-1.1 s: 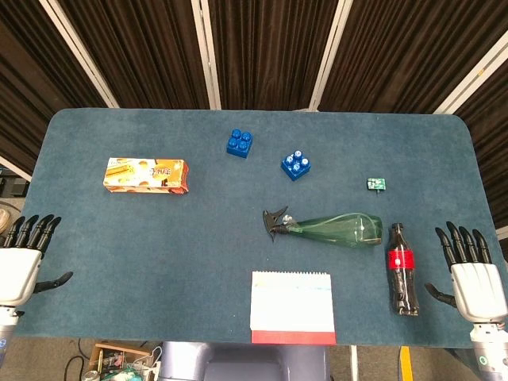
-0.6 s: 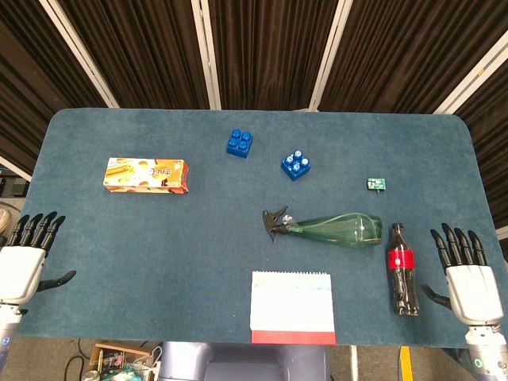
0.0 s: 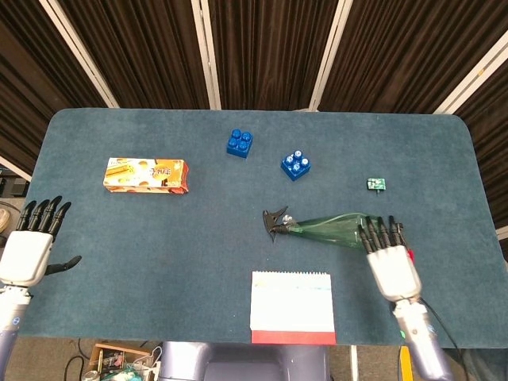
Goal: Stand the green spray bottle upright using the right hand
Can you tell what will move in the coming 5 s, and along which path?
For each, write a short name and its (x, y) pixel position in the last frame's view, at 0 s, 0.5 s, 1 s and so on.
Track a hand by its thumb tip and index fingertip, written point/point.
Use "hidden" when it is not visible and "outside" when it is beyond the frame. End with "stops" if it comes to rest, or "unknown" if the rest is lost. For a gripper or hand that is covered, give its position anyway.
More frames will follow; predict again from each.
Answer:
green spray bottle: (330, 229) (330, 229) (331, 227) (331, 222) (326, 217) (309, 209) (292, 206) (320, 186) (341, 197) (333, 214) (335, 218)
left hand: (81, 257)/(70, 202) (81, 254)/(70, 199) (82, 251)/(72, 197) (80, 249)/(69, 196) (80, 248)/(69, 195) (81, 249)/(71, 197) (83, 251)/(74, 198) (86, 252)/(77, 199) stops
right hand: (367, 266)/(359, 225) (316, 243)/(309, 220) (301, 236)/(291, 205) (305, 231)/(298, 196) (301, 229)/(296, 190) (291, 226)/(284, 188) (282, 223)/(277, 191) (309, 203)/(317, 168) (331, 212)/(339, 180) (322, 229)/(329, 198) (324, 232)/(331, 202)

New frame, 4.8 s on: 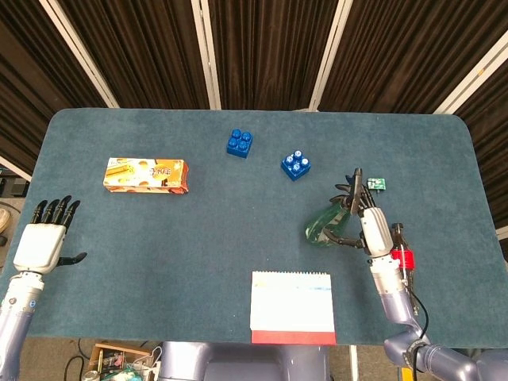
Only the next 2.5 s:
green spray bottle: (334, 216) (336, 222) (332, 234) stops
right hand: (324, 230)/(330, 200) (325, 236)/(332, 206) (323, 247)/(329, 217) (322, 257)/(336, 214) (335, 260)/(346, 209) (414, 244)/(422, 194)

